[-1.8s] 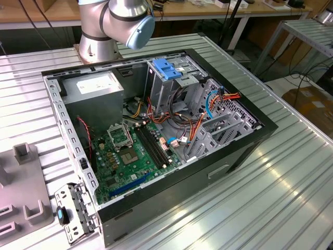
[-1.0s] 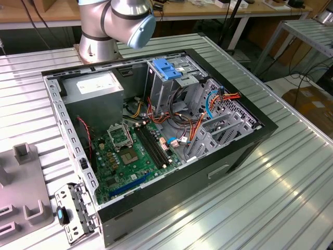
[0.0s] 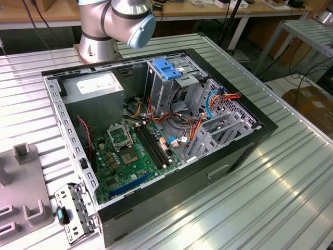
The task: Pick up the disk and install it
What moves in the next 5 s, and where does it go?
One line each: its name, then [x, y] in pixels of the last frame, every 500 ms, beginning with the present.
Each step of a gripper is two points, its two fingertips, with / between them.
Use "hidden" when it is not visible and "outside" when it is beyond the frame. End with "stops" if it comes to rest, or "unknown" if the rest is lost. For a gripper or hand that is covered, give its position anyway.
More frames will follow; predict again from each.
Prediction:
hard disk in blue caddy: hidden hidden hidden hidden hidden hidden hidden hidden [3, 42] [10, 42] [16, 43]

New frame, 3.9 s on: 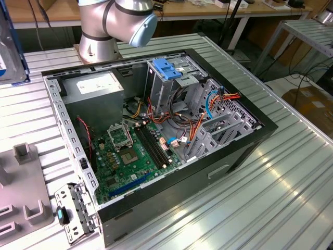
hard disk in blue caddy: [2, 42] [8, 42] [15, 43] [21, 44] [27, 44] [35, 44] [43, 44] [51, 44] [58, 44] [66, 44] [74, 44]
gripper: outside outside outside outside outside [8, 20]/[10, 30] [17, 21]/[20, 31] [26, 22]/[29, 31] [34, 22]/[38, 31] [41, 22]/[45, 31] [51, 23]/[55, 32]

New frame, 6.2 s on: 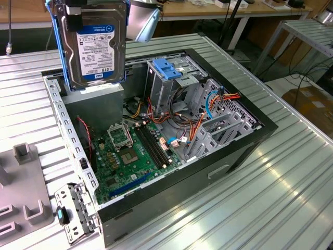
hard disk in blue caddy: [94, 44] [100, 44] [106, 46] [111, 51] [124, 52] [132, 53] [132, 53] [132, 53] [133, 53] stops
gripper: [73, 24]/[77, 32] [81, 24]/[86, 32] [87, 26]/[92, 34] [93, 32]/[99, 40] [108, 34]/[115, 42] [116, 34]/[123, 42] stops

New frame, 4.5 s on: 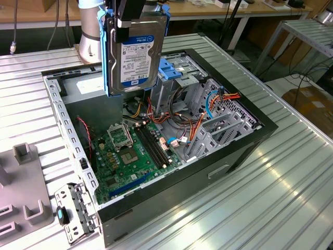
hard disk in blue caddy: [133, 53] [135, 54] [136, 56] [137, 58] [139, 60] [139, 60] [139, 60] [140, 61] [140, 61] [143, 63] [148, 65]
gripper: [116, 34]/[123, 42] [117, 36]/[124, 44] [118, 37]/[125, 45] [120, 39]/[127, 47] [121, 41]/[128, 50] [122, 41]/[129, 50] [122, 41]/[129, 50] [122, 42]/[129, 50] [123, 42]/[130, 51] [125, 43]/[132, 52] [132, 43]/[139, 52]

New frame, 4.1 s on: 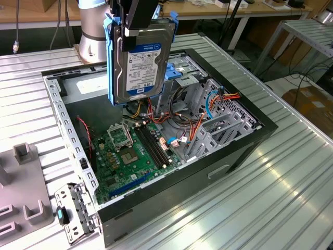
hard disk in blue caddy: [140, 61] [144, 63] [149, 65] [153, 67] [157, 69] [160, 71] [161, 72] [162, 72] [165, 73] [172, 75] [179, 76]
gripper: [123, 42]/[130, 51] [126, 43]/[133, 52] [133, 43]/[140, 52] [139, 46]/[147, 55] [143, 49]/[151, 58] [146, 52]/[154, 62] [147, 53]/[155, 62] [147, 53]/[156, 63] [148, 54]/[156, 63] [157, 58]/[166, 67] [164, 57]/[173, 66]

